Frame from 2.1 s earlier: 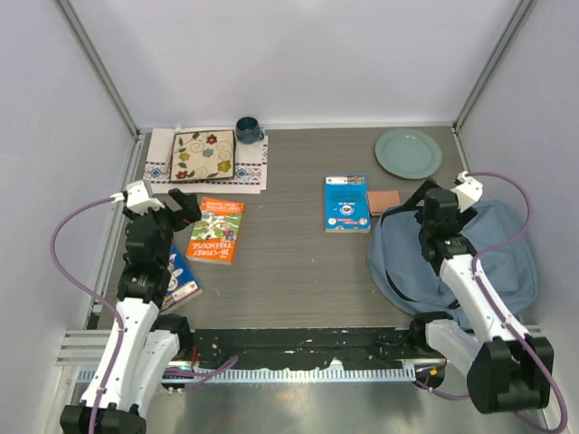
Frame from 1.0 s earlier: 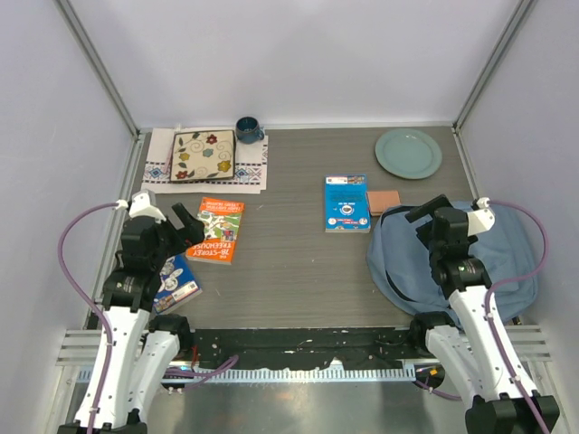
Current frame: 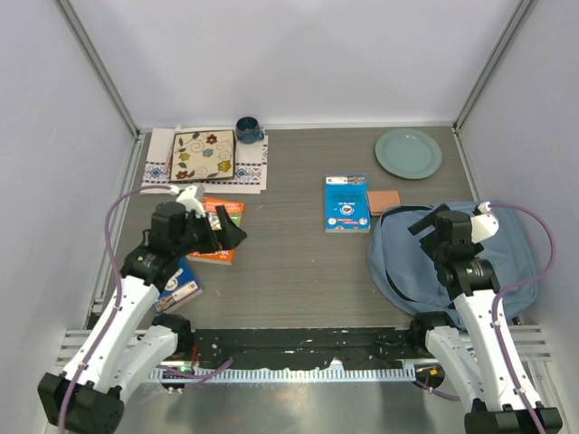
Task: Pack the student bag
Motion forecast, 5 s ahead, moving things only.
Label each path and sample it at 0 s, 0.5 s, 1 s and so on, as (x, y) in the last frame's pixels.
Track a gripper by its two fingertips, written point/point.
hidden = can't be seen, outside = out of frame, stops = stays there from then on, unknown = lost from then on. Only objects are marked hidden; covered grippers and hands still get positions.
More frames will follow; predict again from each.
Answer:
blue fabric backpack: (452, 262) (452, 262) (452, 262) (452, 262) (450, 261) (440, 254) (390, 225) (336, 221) (325, 230) stops
robot's left gripper: (219, 237)/(246, 234) (293, 227)/(323, 233) (347, 227)/(376, 234) (363, 239)/(387, 245) (379, 245)/(380, 245) (381, 229)/(382, 229) (325, 209)/(326, 209) (260, 217)/(261, 217) (236, 226)/(267, 227) (284, 240)/(313, 250) (291, 249)/(319, 260)
robot's right gripper: (417, 226)/(440, 251) (421, 215)/(444, 240) (441, 219)/(464, 247) (445, 218)/(469, 246) (446, 218)/(470, 246) (447, 217)/(472, 245) (441, 208)/(466, 234) (395, 217)/(421, 234) (377, 251)/(399, 268) (371, 258)/(390, 273) (369, 252)/(384, 265)

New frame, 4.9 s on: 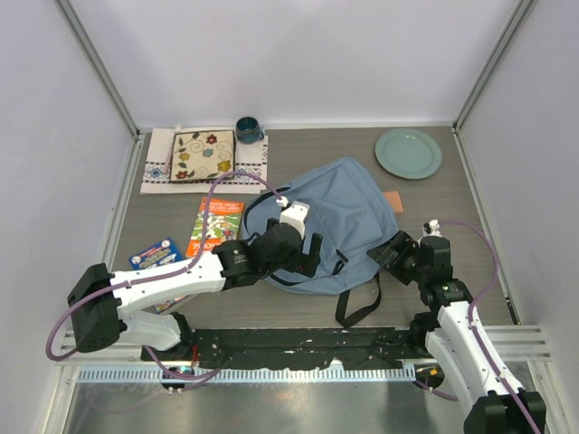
robot's left gripper: (291, 248)/(319, 259) (294, 254)/(323, 267) (317, 265)/(341, 281) (324, 268)/(339, 278) (330, 268)/(338, 273) (334, 268)/(338, 271) (333, 271)/(333, 271) (328, 270)/(328, 270) (307, 266)/(307, 266) (290, 264)/(290, 264) (293, 267)/(293, 267)
robot's right gripper: (369, 252)/(385, 265) (373, 259)/(375, 261) (373, 260)/(374, 261) (374, 263)/(374, 263) (375, 262)/(375, 263) (375, 263)/(375, 263) (375, 264)/(376, 264) (377, 263)/(377, 263) (382, 261)/(382, 261) (384, 248)/(385, 248) (379, 233)/(397, 244)

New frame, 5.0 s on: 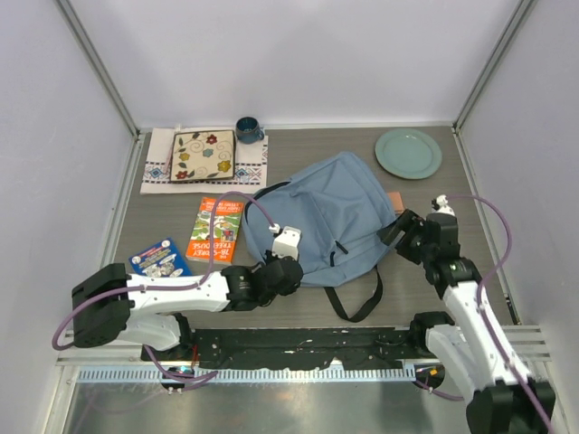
blue fabric backpack: (323, 223) (323, 223) (323, 223) (321, 222) (320, 221) (321, 222) (321, 223) (323, 223) (317, 230) stops
robot's left gripper: (294, 268)/(294, 268) (297, 266)/(297, 266) (297, 266)/(298, 266) (297, 262)/(298, 262) (297, 263)/(297, 263) (297, 261)/(298, 261) (297, 262)/(297, 262) (293, 261)/(293, 261) (260, 260)/(260, 260) (263, 264)/(264, 264) (271, 262)/(271, 262)
robot's right gripper: (379, 232)/(398, 244) (364, 246)/(371, 262) (331, 267)/(342, 283) (319, 264)/(327, 284) (310, 262)/(317, 282) (308, 256)/(312, 279) (301, 267)/(302, 270) (312, 265)/(312, 266) (340, 261)/(340, 261) (332, 256)/(344, 266) (330, 262)/(349, 276)

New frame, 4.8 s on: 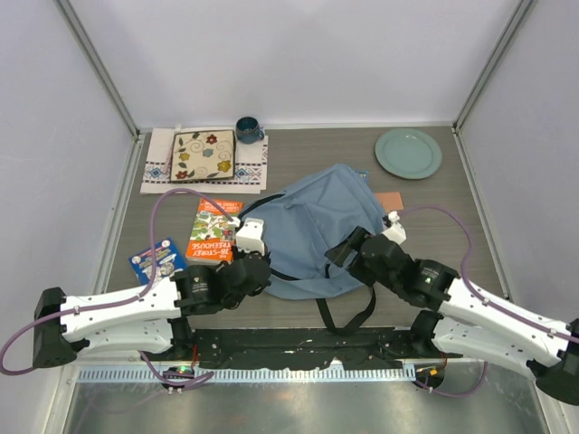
blue fabric backpack: (317, 234) (318, 235) (319, 235) (320, 233) (324, 232) (332, 232) stops
robot's left gripper: (269, 259)/(269, 259) (273, 265)/(273, 265) (277, 266)/(277, 266) (279, 269)/(279, 269) (276, 269)/(276, 269) (253, 269)/(253, 269) (267, 279)/(291, 284) (272, 285)/(301, 293) (275, 285)/(299, 293) (284, 291)/(299, 298) (297, 294)/(303, 298)
robot's right gripper: (328, 254)/(348, 267) (324, 261)/(336, 280) (292, 282)/(303, 305) (289, 270)/(297, 293) (304, 276)/(305, 277) (330, 284)/(330, 284) (325, 285)/(326, 286) stops

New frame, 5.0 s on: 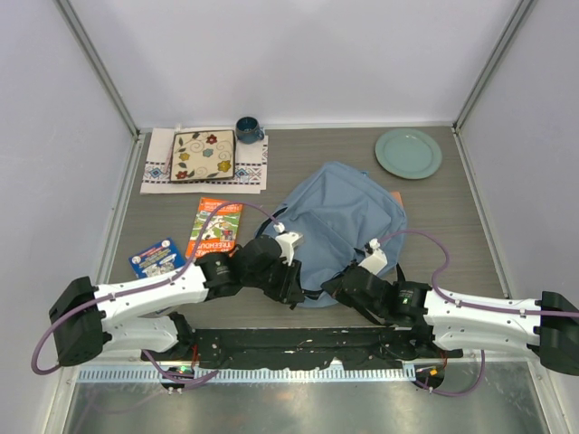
blue fabric backpack: (333, 234) (333, 234) (333, 234) (333, 234) (333, 234) (333, 234) (332, 233) (329, 237) (327, 239) (315, 236) (294, 226)
light blue book: (345, 198) (345, 198) (345, 198) (345, 198) (345, 198) (345, 198) (345, 198) (345, 198) (345, 198) (338, 194) (333, 190)
robot's left gripper: (297, 295)/(304, 298) (293, 295)/(309, 302) (288, 297)/(304, 302) (295, 294)/(306, 297) (301, 297)/(304, 298) (290, 292)/(290, 292) (274, 283)/(274, 283) stops
robot's right gripper: (324, 286)/(325, 286) (324, 286)/(325, 286) (323, 285)/(324, 286) (323, 285)/(324, 285) (323, 285)/(324, 285) (325, 283)/(326, 283) (329, 280)/(330, 281) (369, 269)/(386, 288) (362, 277)/(380, 296) (341, 271)/(357, 287) (333, 250)/(333, 250)

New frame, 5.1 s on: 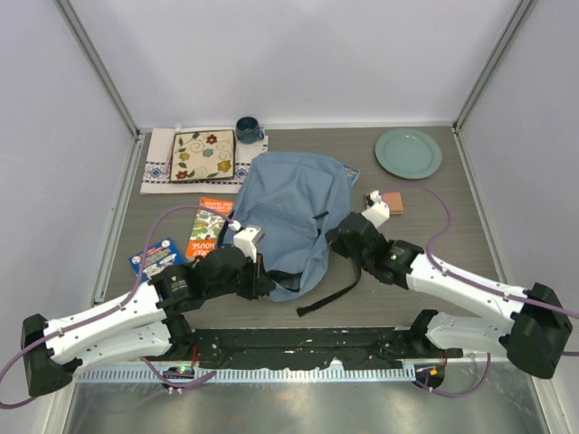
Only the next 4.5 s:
blue fabric backpack: (289, 222) (293, 224) (296, 226) (297, 227) (298, 227) (301, 221) (305, 216) stops
robot's left gripper: (274, 286)/(274, 286) (287, 282)/(287, 282) (294, 282)/(294, 282) (300, 284)/(300, 284) (305, 285)/(305, 285) (293, 282)/(293, 282) (266, 281)/(266, 282) (284, 288)/(284, 288) (290, 287)/(290, 287) (291, 286)/(291, 286)
robot's right gripper: (329, 234)/(329, 234) (334, 223)/(351, 231) (342, 247)/(359, 260) (318, 271)/(332, 287) (309, 263)/(321, 281) (324, 261)/(325, 262) (330, 249)/(331, 250) (342, 233)/(364, 244) (344, 265)/(359, 282) (304, 276)/(319, 294)

